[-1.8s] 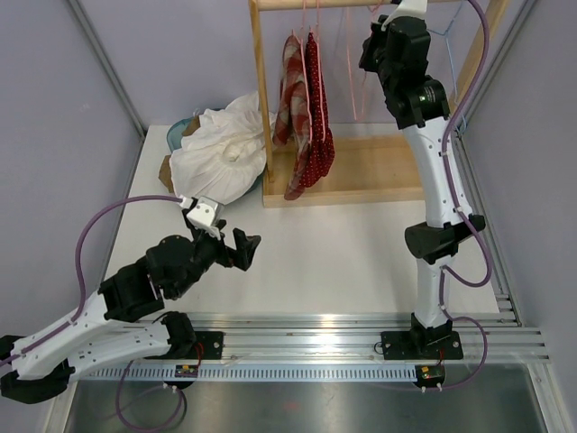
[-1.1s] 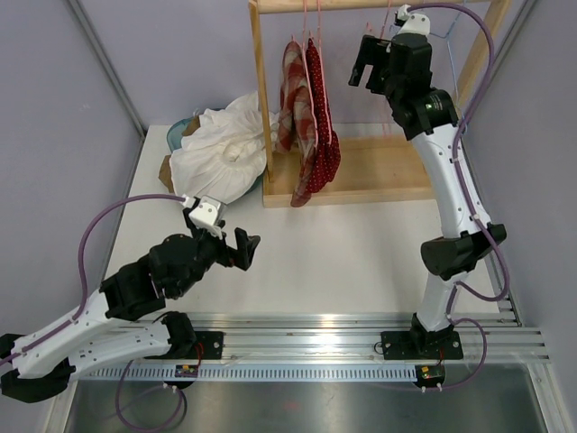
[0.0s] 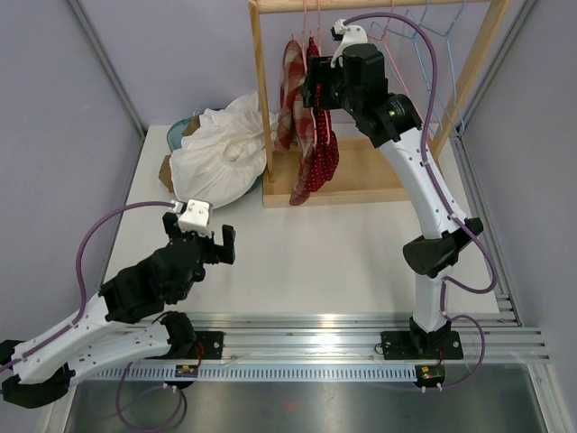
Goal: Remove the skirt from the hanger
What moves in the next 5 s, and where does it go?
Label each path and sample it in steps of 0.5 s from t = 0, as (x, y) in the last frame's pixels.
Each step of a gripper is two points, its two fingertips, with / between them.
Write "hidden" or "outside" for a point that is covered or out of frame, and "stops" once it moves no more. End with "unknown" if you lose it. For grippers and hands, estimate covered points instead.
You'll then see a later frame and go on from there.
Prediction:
red polka-dot skirt: (319, 125) (318, 123) (319, 124) (320, 122) (327, 117) (348, 121) (375, 137) (372, 151) (377, 157) (375, 167) (352, 219)
pink wire hanger: (321, 72) (320, 70) (321, 71) (322, 70) (330, 69) (358, 71) (387, 82) (386, 93) (391, 96) (392, 90) (389, 71)
pink wire hanger: (395, 70) (380, 69) (380, 69) (381, 69) (386, 69) (387, 71) (392, 74) (388, 74) (388, 75) (387, 75) (393, 76)
robot's left gripper: (197, 223)/(234, 231) (198, 222)/(234, 230) (198, 222)/(235, 230) (198, 222)/(235, 230) (198, 222)/(235, 230) (236, 169)/(274, 184) (325, 185)/(351, 213) (361, 192)/(383, 219) (384, 206)/(384, 206) (354, 256)/(354, 256) (314, 315)/(314, 315)
robot's right gripper: (302, 91)/(329, 89) (316, 75)/(347, 74) (315, 69)/(343, 69) (322, 76)/(328, 76) (327, 78)/(327, 78) (367, 69)/(367, 69) (397, 89)/(397, 89) (393, 100)/(393, 100) (402, 106)/(402, 106) (400, 96)/(400, 96) (406, 64)/(406, 64)

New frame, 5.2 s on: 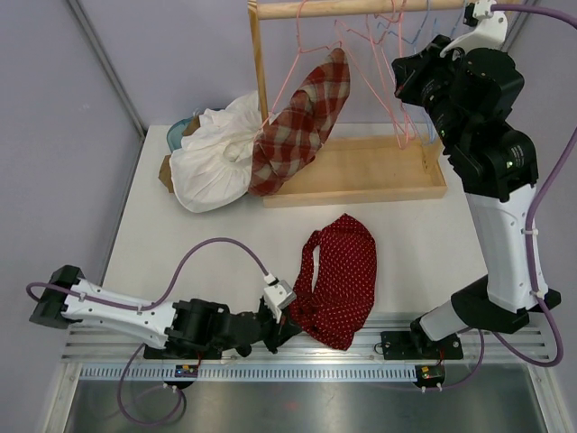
red polka-dot skirt: (336, 281) (313, 283) (209, 197) (195, 152) (213, 153) (214, 156) stops
red plaid skirt: (298, 124) (295, 125) (298, 127) (300, 140) (298, 128) (300, 133) (301, 130) (302, 132) (299, 138) (294, 126) (303, 134)
pink wire hanger: (298, 72) (297, 72) (298, 77) (298, 84) (298, 83) (303, 84) (306, 83) (305, 84) (300, 86) (296, 86) (307, 90)
pink wire hanger: (382, 69) (372, 67) (367, 76) (360, 81) (361, 79) (363, 79) (365, 79) (360, 78) stops
pink wire hanger: (395, 72) (386, 72) (386, 76) (385, 79) stops
robot's left gripper: (301, 327)/(301, 327) (276, 249)/(276, 249) (187, 108)/(187, 108) (186, 28)/(186, 28) (205, 116)/(234, 110) (178, 165)/(211, 161) (185, 200)/(216, 198) (185, 200)/(216, 199) (185, 200)/(216, 198) (185, 200)/(216, 198) (252, 184)/(282, 200)
robot's right gripper: (399, 62)/(399, 62) (370, 64)/(370, 64) (359, 88)/(359, 88) (368, 121)/(374, 122) (331, 96)/(342, 94) (275, 97)/(286, 96) (267, 105)/(286, 103) (303, 73)/(327, 73) (288, 93)/(311, 92) (294, 100)/(294, 100) (309, 97)/(309, 97)

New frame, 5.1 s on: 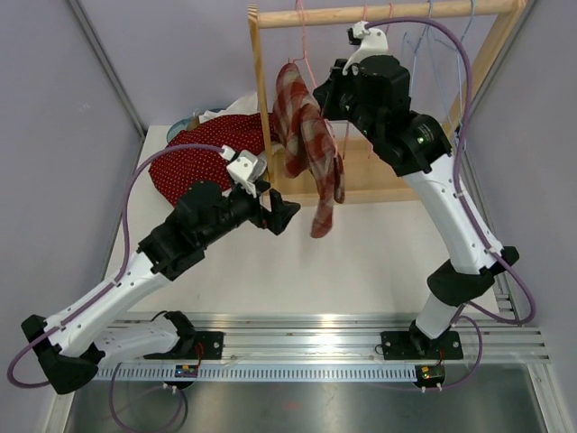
red plaid skirt: (309, 143) (324, 168) (321, 162) (325, 164) (324, 166) (327, 167) (324, 166) (304, 220) (288, 280) (241, 209) (198, 145)
pink wire hanger: (313, 92) (324, 103) (323, 102) (327, 104) (329, 105) (329, 105) (329, 105) (327, 85) (322, 76) (327, 88) (326, 90)
robot's left gripper: (271, 185)/(299, 204) (330, 211)/(353, 239) (338, 211)/(360, 238) (354, 222)/(354, 222) (311, 223)/(336, 247) (322, 213)/(348, 239) (348, 228)/(348, 228) (301, 306)/(301, 306) (293, 333)/(293, 333) (217, 170)/(217, 170) (199, 50)/(199, 50)
robot's right gripper: (317, 92)/(317, 92) (330, 94)/(330, 94) (328, 96)/(328, 96) (335, 100)/(335, 100) (336, 100)/(336, 100) (336, 100)/(336, 100) (336, 99)/(336, 99) (335, 88)/(335, 88) (328, 71)/(328, 71) (330, 97)/(330, 97) (330, 101)/(330, 101)

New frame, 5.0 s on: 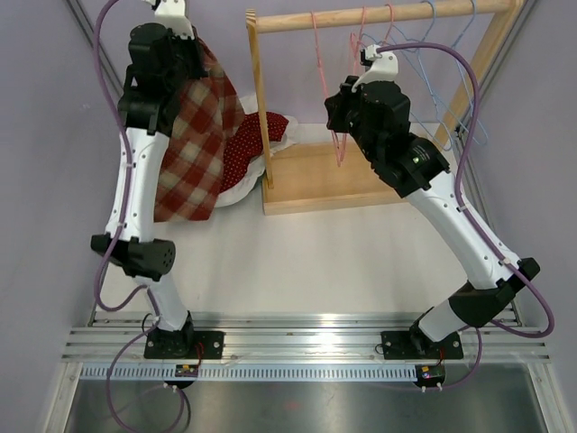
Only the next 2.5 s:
red plaid skirt: (195, 140) (204, 159) (206, 163) stops
pink wire hanger: (325, 90) (328, 92) (307, 86) (311, 87) (317, 88) (322, 89)
robot's left gripper: (201, 49)/(201, 49) (209, 115)/(235, 111) (162, 83)/(199, 79) (177, 212)/(208, 213) (178, 226)/(209, 226) (176, 227)/(208, 222)
robot's right gripper: (330, 102)/(330, 102) (330, 108)/(330, 108) (326, 112)/(362, 115) (381, 178)/(414, 178) (398, 210)/(430, 210) (403, 216)/(435, 216)

